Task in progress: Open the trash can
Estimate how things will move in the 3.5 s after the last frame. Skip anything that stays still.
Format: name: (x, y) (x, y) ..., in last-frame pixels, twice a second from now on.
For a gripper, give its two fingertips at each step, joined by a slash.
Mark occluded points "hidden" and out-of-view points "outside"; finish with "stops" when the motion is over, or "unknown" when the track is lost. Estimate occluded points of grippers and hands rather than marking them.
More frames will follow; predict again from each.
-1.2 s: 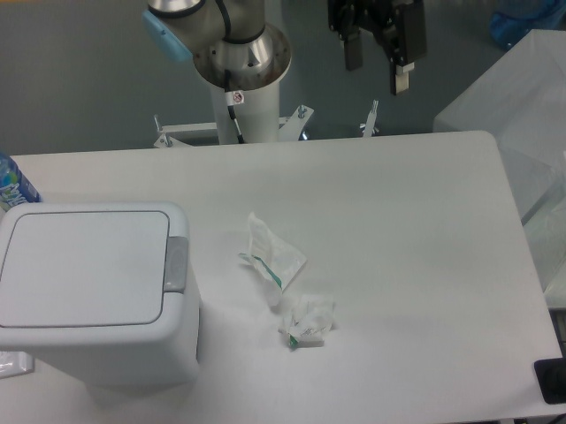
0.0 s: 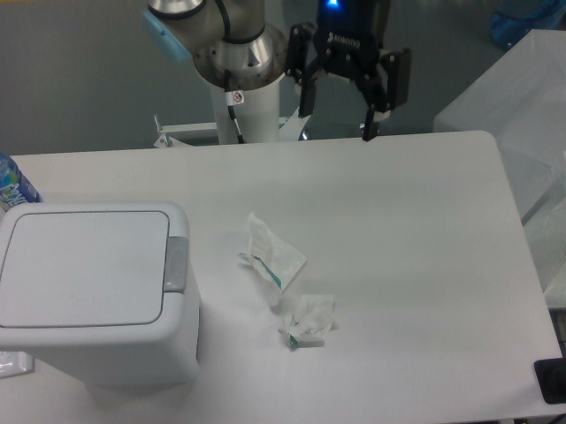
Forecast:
white trash can lid: (84, 269) (84, 269) (84, 269) (84, 269) (84, 269) (84, 269) (44, 254) (12, 243)
black two-finger gripper: (304, 116)/(368, 140) (262, 163)/(337, 188) (227, 220)/(303, 242) (204, 252)/(279, 273) (190, 263)/(263, 285) (177, 273)/(249, 295) stops

